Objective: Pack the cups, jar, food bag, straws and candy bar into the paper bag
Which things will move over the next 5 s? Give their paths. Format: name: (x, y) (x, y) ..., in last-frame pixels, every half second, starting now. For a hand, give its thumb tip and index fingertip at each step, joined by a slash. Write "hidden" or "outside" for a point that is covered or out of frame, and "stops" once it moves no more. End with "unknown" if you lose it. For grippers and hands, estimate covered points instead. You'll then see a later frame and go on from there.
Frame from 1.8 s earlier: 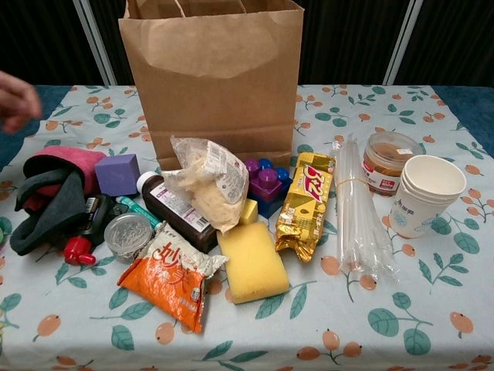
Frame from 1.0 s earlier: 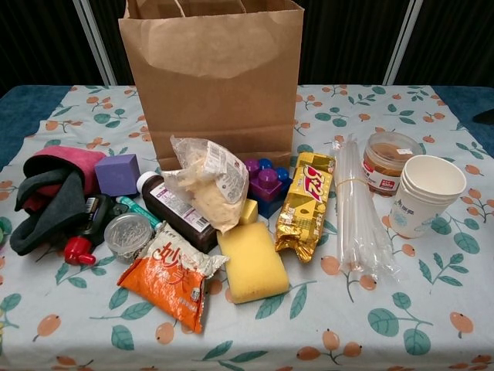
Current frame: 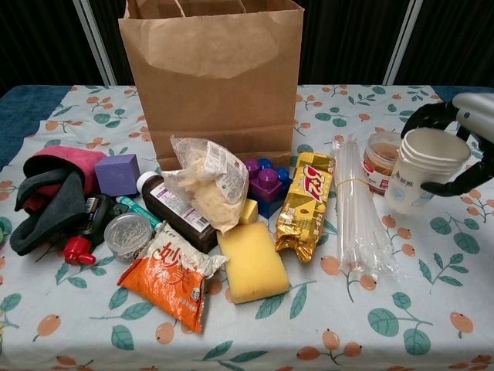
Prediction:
clear jar with red label: (391, 163) (391, 163) (391, 163) (391, 163) (391, 163) (391, 163) (389, 162) (382, 93) (374, 2) hidden hidden
right robot hand: (422, 186)/(402, 136) outside outside outside (435, 170)/(405, 94) (417, 178)/(390, 106) (396, 181)/(375, 125) outside outside outside outside

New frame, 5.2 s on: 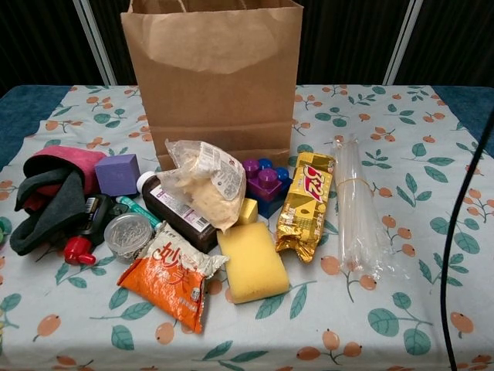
clear bag of pale food: (205, 183) (205, 183) (205, 183) (205, 183) (205, 183) (199, 186) (187, 160) hidden hidden hidden hidden
right robot hand: outside (459, 159)/(415, 90) (379, 185)/(318, 106) (283, 199)/(235, 111) (228, 212)/(196, 121) (207, 218)/(187, 145) (196, 191)/(178, 122) outside outside outside outside

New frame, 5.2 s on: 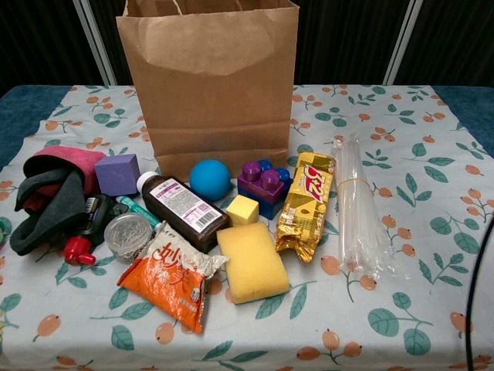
bundle of clear wrapped straws: (360, 212) (360, 212) (360, 212) (368, 212) (389, 213) (388, 212) (388, 212) (386, 208) (378, 165) (366, 46) hidden
right robot hand: outside (438, 155)/(382, 96) (384, 176)/(326, 122) (393, 197)/(329, 144) (445, 180)/(367, 122) (439, 174)/(360, 125) (429, 197)/(347, 161) (408, 209)/(345, 179) (398, 174)/(365, 152) (403, 70)/(370, 39) outside

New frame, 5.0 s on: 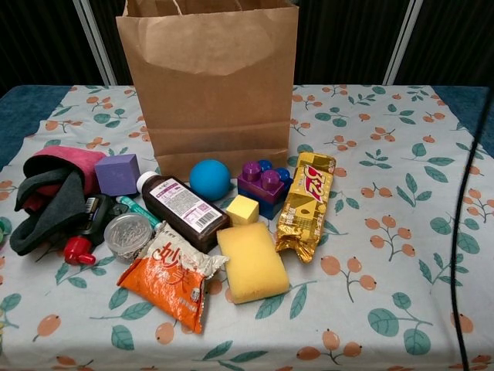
bundle of clear wrapped straws: hidden (230, 0) (231, 1) (217, 8) (221, 15) stops
gold-wrapped candy bar: (306, 206) (306, 206) (306, 206) (306, 206) (306, 206) (306, 206) (306, 206) (306, 206) (306, 206) (313, 207) (326, 209)
right robot hand: outside outside outside outside outside (396, 117)/(340, 45) (371, 204)/(293, 137) (361, 211)/(291, 151) (347, 221)/(280, 159) (356, 228)/(288, 165) (376, 237)/(306, 169)

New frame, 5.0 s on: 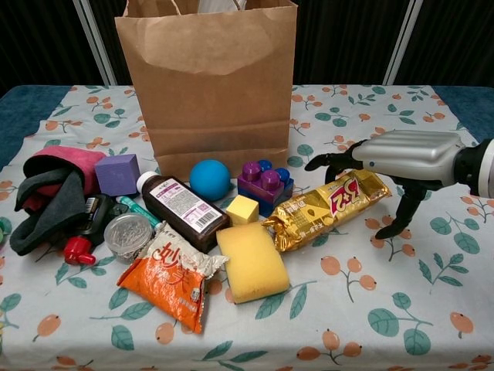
bundle of clear wrapped straws: (221, 15) (221, 15) (221, 15) (221, 15) (221, 15) (221, 15) (221, 15) (223, 16) (233, 22) (247, 32) (249, 34)
gold-wrapped candy bar: (326, 209) (328, 219) (328, 221) (322, 204) hidden hidden hidden (160, 1) (171, 3) hidden hidden
right robot hand: (376, 237)/(306, 169) (361, 230)/(295, 164) (357, 237)/(315, 196) (345, 222)/(313, 180) outside outside outside outside outside outside outside

